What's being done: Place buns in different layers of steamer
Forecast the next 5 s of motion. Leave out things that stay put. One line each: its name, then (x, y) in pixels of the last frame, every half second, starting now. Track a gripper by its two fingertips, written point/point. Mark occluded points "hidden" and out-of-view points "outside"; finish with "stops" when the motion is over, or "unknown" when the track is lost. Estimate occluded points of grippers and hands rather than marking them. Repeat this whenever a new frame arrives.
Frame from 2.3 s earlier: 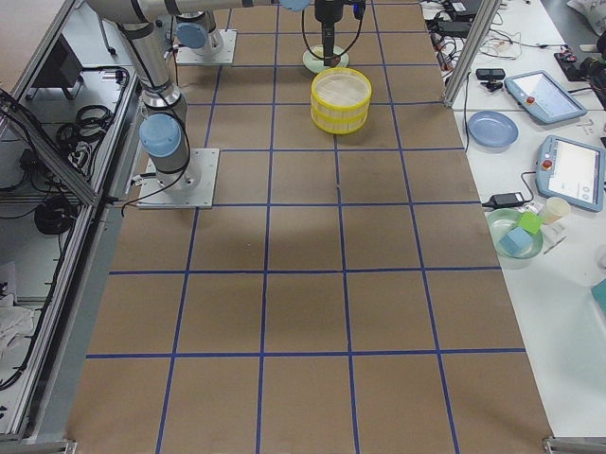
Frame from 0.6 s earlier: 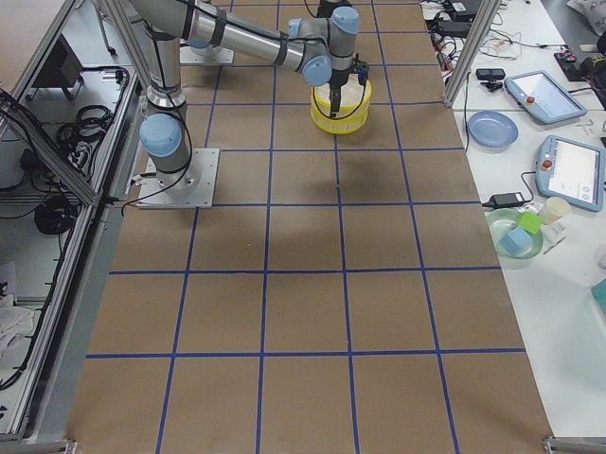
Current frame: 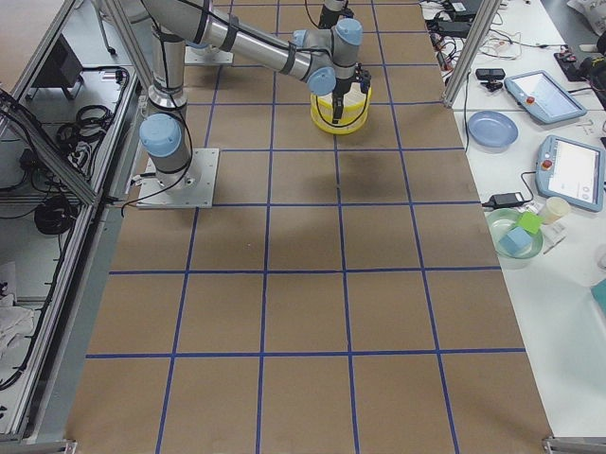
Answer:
yellow steamer layer with white liner: (341, 95) (338, 95) (341, 90) (344, 104) (347, 123) (350, 143) (351, 150) (351, 148) (351, 140) (349, 123) (344, 98)
robot's left gripper: (319, 42)/(321, 54) (318, 47)/(320, 58) (319, 51)/(319, 55) (326, 45)/(326, 46) (333, 45)/(333, 46) (332, 70)/(332, 71) (324, 90)/(325, 92) (324, 81)/(328, 93) (326, 79)/(331, 91) (339, 57)/(341, 69) (340, 43)/(342, 55)
robot's right gripper: (335, 109)/(336, 123) (337, 114)/(337, 116) (341, 105)/(341, 107) (351, 129)/(351, 131) (356, 163)/(356, 165) (356, 169)/(356, 171) (355, 169)/(355, 171) (354, 168)/(354, 170) (354, 160)/(354, 162) (353, 142)/(353, 144) (344, 114)/(344, 115)

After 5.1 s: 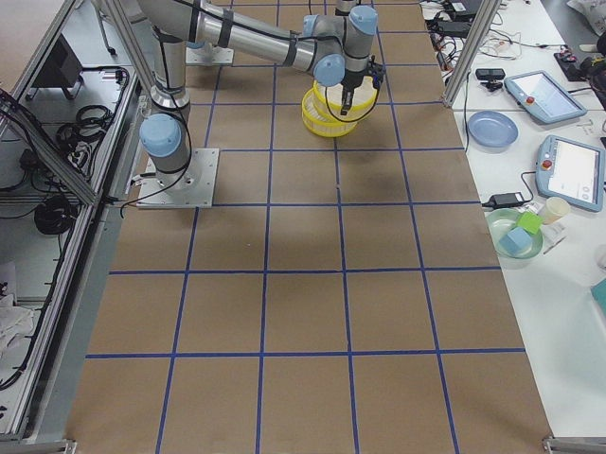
yellow steamer layer with white liner: (344, 94) (339, 95) (334, 96) stops
brown bun: hidden hidden hidden hidden hidden hidden (328, 70) (323, 84) (322, 89) stops
robot's left gripper: (339, 43)/(341, 56) (334, 51)/(336, 64) (333, 56)/(335, 64) (336, 55)/(337, 57) (340, 44)/(341, 46) (338, 53)/(339, 54) (328, 73)/(329, 75) (323, 80)/(329, 87) (332, 65)/(338, 76) (349, 24)/(351, 36) outside
robot's right gripper: (342, 111)/(342, 112) (336, 109)/(336, 110) (333, 114)/(333, 115) (332, 115)/(332, 118) (341, 96)/(342, 109) (348, 61)/(348, 78) (347, 53)/(347, 71) (345, 55)/(344, 72) (345, 55)/(344, 73) (345, 55)/(345, 72) (352, 52)/(351, 70)

